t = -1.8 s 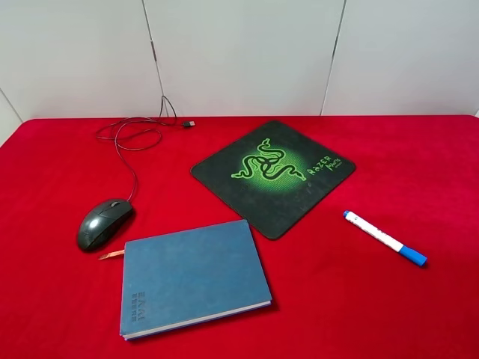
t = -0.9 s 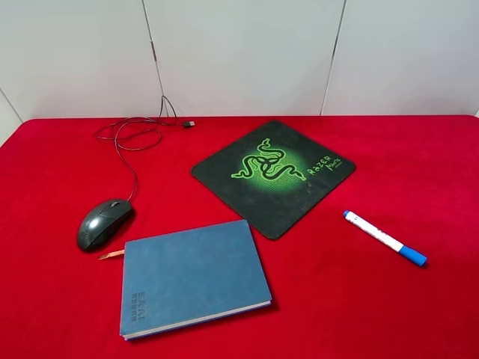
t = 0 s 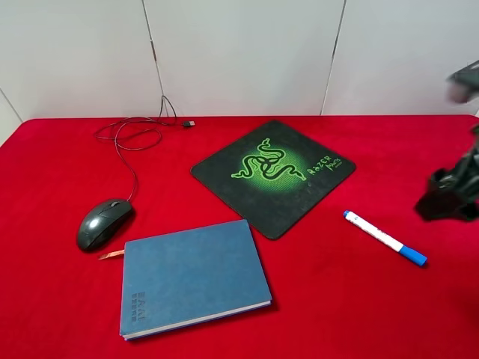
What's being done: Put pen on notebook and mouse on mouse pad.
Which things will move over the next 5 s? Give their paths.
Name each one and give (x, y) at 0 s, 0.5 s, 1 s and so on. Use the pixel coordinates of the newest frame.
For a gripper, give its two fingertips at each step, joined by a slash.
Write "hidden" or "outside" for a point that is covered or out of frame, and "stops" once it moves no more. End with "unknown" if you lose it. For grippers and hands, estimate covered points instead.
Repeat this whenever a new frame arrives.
white marker pen with blue cap: (385, 238) (385, 238) (385, 238) (385, 238) (385, 238) (379, 245) (383, 229) (380, 218) (356, 218) (298, 248) (243, 267)
right gripper: (421, 215)/(457, 179) (376, 226)/(409, 190) (357, 242)/(388, 206) (355, 252)/(386, 216) (361, 251)/(379, 230) (367, 242)/(373, 235) (371, 226)/(377, 219) (367, 214)/(373, 207) (341, 214)/(347, 206) (281, 248)/(284, 239) (227, 269)/(228, 260)

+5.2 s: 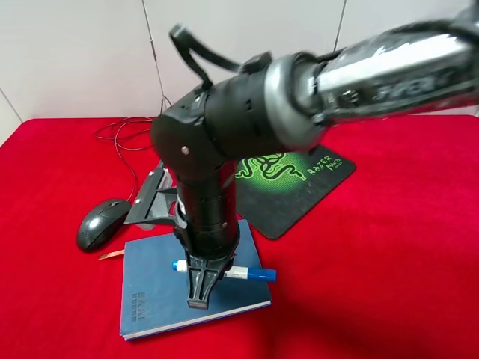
white marker pen with blue cap: (224, 271) (201, 262) (198, 266) (198, 266) (201, 257) stops
right gripper: (207, 274)/(209, 264) (186, 265)/(188, 255) (185, 269)/(186, 260) (185, 269)/(186, 260) (183, 289)/(189, 238) (181, 284)/(187, 232) (172, 268)/(183, 215) (184, 255)/(198, 200) (207, 234)/(233, 168) (311, 261)/(339, 173) (424, 314)/(428, 196)

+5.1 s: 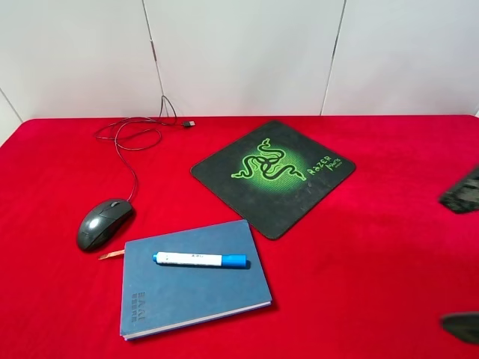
left gripper: outside outside outside outside outside outside outside outside outside (6, 165)/(27, 163) (28, 195)/(91, 203)

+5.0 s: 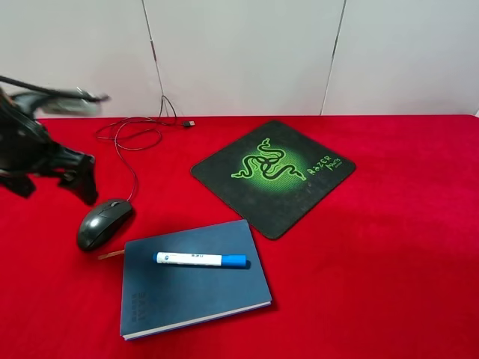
black wired mouse: (105, 224) (105, 224) (105, 224) (105, 224) (105, 225) (102, 226) (79, 202) (110, 171) (174, 145) (236, 140) (252, 156)
left gripper: (28, 195)/(91, 203) (65, 215)/(119, 226) (79, 215)/(130, 226) (83, 216)/(128, 226) (88, 221)/(123, 228) (86, 221)/(120, 229) (64, 197)/(101, 206) (98, 164)/(132, 176) (164, 137)/(193, 151) (227, 133)/(253, 146) (242, 149)/(267, 161)

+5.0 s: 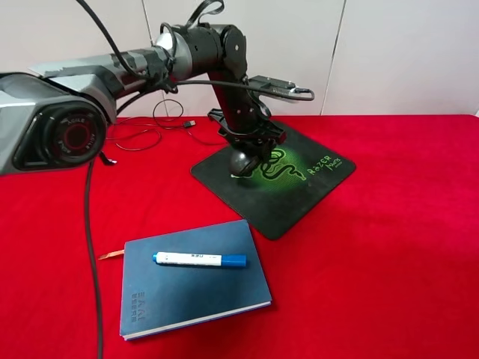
black wired mouse: (251, 157) (266, 152) (273, 165) stops
left gripper: (241, 150)/(265, 162) (257, 144)/(282, 155) (263, 155)/(289, 169) (251, 154)/(291, 174) (249, 136)/(292, 157) (247, 106)/(293, 127) (230, 72)/(282, 93) (166, 85)/(222, 117) (65, 162)/(113, 197) (0, 224)/(28, 244) outside

